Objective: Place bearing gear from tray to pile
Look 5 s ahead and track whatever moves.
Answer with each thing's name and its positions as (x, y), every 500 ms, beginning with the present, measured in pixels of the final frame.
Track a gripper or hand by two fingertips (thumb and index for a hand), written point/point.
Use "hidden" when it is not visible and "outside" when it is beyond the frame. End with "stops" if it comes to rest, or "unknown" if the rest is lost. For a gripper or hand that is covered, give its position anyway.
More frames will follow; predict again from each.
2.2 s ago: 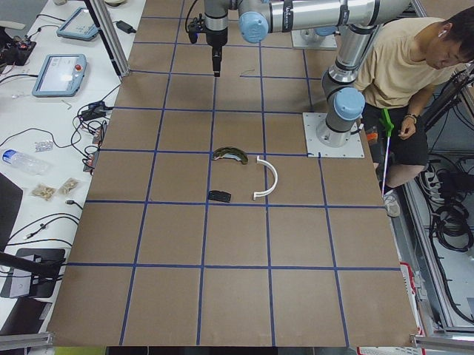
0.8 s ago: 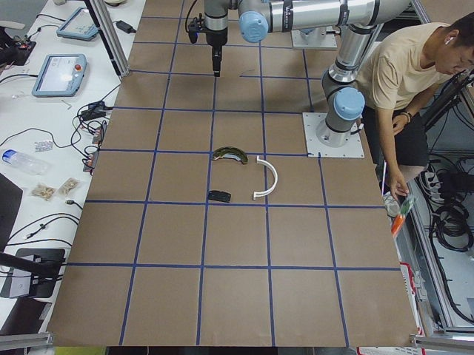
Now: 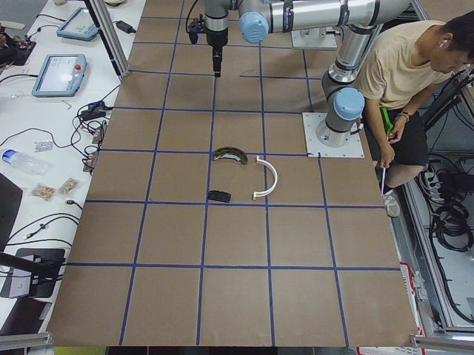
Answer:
green-handled reacher tool: (386, 149) (393, 162) (401, 175) hidden hidden hidden hidden hidden hidden hidden hidden
hand on the left: (388, 164)/(384, 167) (389, 148)/(385, 152) (390, 132)/(386, 136) (387, 130)/(383, 135) (380, 141)/(377, 146) (374, 152)/(371, 157) (378, 171)/(375, 176) (377, 172)/(374, 178) (376, 170)/(373, 176) (376, 169)/(373, 175) (373, 166)/(370, 172)
hand on the right: (391, 135)/(390, 142) (391, 134)/(390, 141) (392, 133)/(390, 141) (390, 135)/(389, 143) (387, 140)/(387, 147) (384, 144)/(385, 151) stops
robot's right gripper: outside outside outside outside outside outside (207, 38)/(207, 35) (219, 73)/(219, 70) (219, 76)/(220, 70) (201, 40)/(202, 30) (207, 5)/outside

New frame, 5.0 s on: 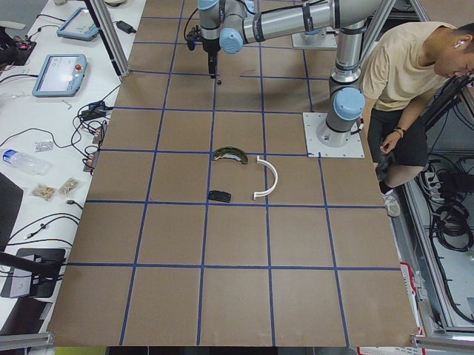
small black bearing gear: (219, 82) (219, 82) (219, 82) (219, 82) (218, 82) (217, 82) (215, 81) (212, 99) (207, 123) (203, 147) (212, 157)
green-handled reacher tool: hidden hidden hidden hidden hidden hidden (419, 144) (411, 154) (399, 168) (387, 181) (388, 183)
hand on the left: (373, 166)/(370, 172) (372, 165)/(369, 171) (371, 164)/(368, 170) (371, 164)/(368, 170) (370, 149)/(367, 155) (368, 129)/(365, 134) (366, 108)/(363, 113) (373, 113)/(369, 118) (382, 127)/(377, 132) (391, 141)/(384, 146) (391, 140)/(385, 145)
hand on the right: (382, 146)/(384, 152) (382, 146)/(384, 152) (382, 146)/(384, 152) (382, 146)/(384, 152) (391, 152)/(393, 159) (402, 161)/(407, 168) (414, 170)/(420, 177) (412, 155)/(417, 162) (406, 131)/(409, 138) (400, 108)/(400, 115) (380, 106)/(379, 113)
robot's left gripper: (214, 79)/(214, 66) (214, 79)/(216, 66) (216, 83)/(217, 72) (217, 87)/(218, 77) (218, 87)/(219, 80) (219, 87)/(219, 82) (214, 84)/(214, 81) (200, 87)/(201, 84) (193, 113)/(194, 109) (202, 146)/(202, 142) (215, 161)/(215, 157)
robot's right gripper: (208, 3)/outside outside outside outside outside outside outside outside outside outside outside

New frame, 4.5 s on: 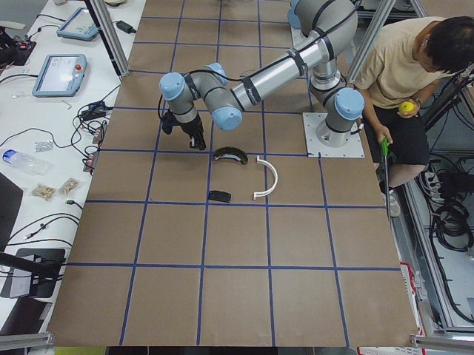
small black bearing gear: (203, 147) (212, 156) (220, 165) (224, 167) stops
small black bearing gear: hidden hidden (208, 14) (210, 40) (216, 60) (223, 81) hidden hidden hidden (224, 84) (224, 84)
green-handled reacher tool: (387, 181) (388, 183) (388, 185) (388, 185) (392, 190) (396, 195) (397, 196) (398, 196) (393, 181) (388, 164) (388, 162)
yellow lemon: (407, 108) hidden hidden hidden hidden (393, 114) (392, 115) (391, 115) (396, 113) (401, 111) (405, 113)
hand on the left: (391, 141)/(384, 146) (391, 140)/(385, 145) (391, 140)/(385, 145) (391, 140)/(385, 144) (392, 140)/(386, 145) (393, 140)/(386, 146) (394, 139)/(387, 146) (394, 139)/(387, 146) (394, 129)/(387, 136) (393, 119)/(387, 126) (399, 116)/(394, 123)
hand on the right: (400, 108)/(400, 115) (381, 106)/(380, 113) (363, 104)/(361, 112) (361, 106)/(360, 112) (373, 108)/(373, 117) (385, 111)/(386, 121) (386, 112)/(387, 122) (385, 112)/(387, 123) (390, 111)/(391, 121) (396, 109)/(395, 120) (400, 111)/(399, 122)
robot's left gripper: (201, 146)/(202, 141) (215, 161)/(215, 156) (220, 167)/(220, 162) (224, 168)/(224, 164) (225, 169)/(225, 164) (226, 169)/(225, 164) (220, 172)/(220, 156) (196, 147)/(198, 130) (189, 108)/(190, 93) (200, 85)/(202, 72) (213, 84)/(215, 71)
robot's right gripper: outside outside (208, 12)/(206, 10) (210, 39)/(208, 36) (219, 62)/(218, 59) (225, 80)/(225, 77) (218, 75)/(218, 66) (202, 27)/(203, 17) outside outside outside

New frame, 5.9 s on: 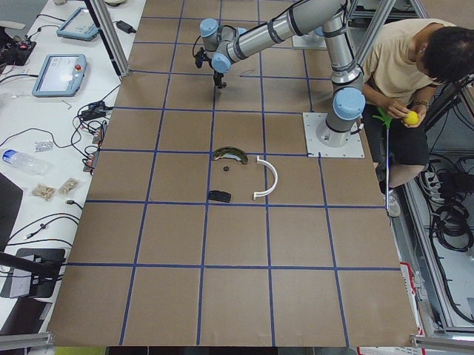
small black bearing gear: (224, 84) (224, 84) (222, 84) (216, 83) (210, 82) (208, 108) (209, 148) (213, 162) (219, 168) (224, 173) (226, 174)
yellow lemon: (411, 118) (409, 110) (390, 121) (399, 119) (409, 117) (405, 120) (395, 126) stops
hand on the left: (409, 112)/(406, 118) (403, 109)/(403, 116) (389, 113)/(396, 126) (396, 112)/(402, 126) (404, 111)/(408, 126) (401, 115)/(403, 129) (393, 122)/(392, 134) (390, 123)/(390, 135) (388, 121)/(392, 134) stops
hand on the right: (407, 115)/(407, 126) (413, 123)/(412, 131) (407, 127)/(404, 133) (407, 120)/(407, 130) (408, 113)/(409, 126) (404, 117)/(403, 130) (398, 129)/(394, 137) (397, 132)/(392, 140) stops
robot's left gripper: (221, 89)/(222, 78) (222, 89)/(223, 79) (222, 89)/(223, 81) (222, 87)/(222, 84) (212, 85)/(212, 82) (196, 102)/(196, 98) (201, 146)/(201, 142) (217, 169)/(217, 164) (224, 173)/(223, 168) stops

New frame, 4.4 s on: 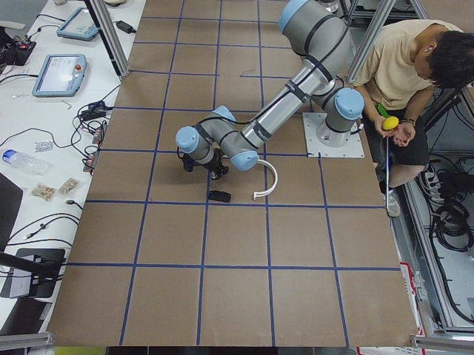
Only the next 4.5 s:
yellow lemon: (390, 124) (393, 125) (396, 126) (392, 126) (389, 127) (387, 128) (390, 129) (389, 131) (396, 128) (403, 124)
hand on the left: (387, 121)/(393, 133) (390, 122)/(394, 134) (392, 123)/(395, 134) (389, 123)/(392, 134) (386, 123)/(390, 134) (385, 124)/(389, 135) (387, 127)/(390, 138) (386, 130)/(390, 140) (392, 129)/(397, 138) (399, 129)/(404, 137)
robot's left gripper: (224, 174)/(224, 169) (225, 174)/(225, 170) (225, 175)/(225, 170) (226, 177)/(226, 168) (217, 174)/(217, 159) (194, 138)/(198, 119) (192, 90)/(196, 75) (205, 70)/(210, 56) (219, 69)/(223, 55) (223, 70)/(227, 55)

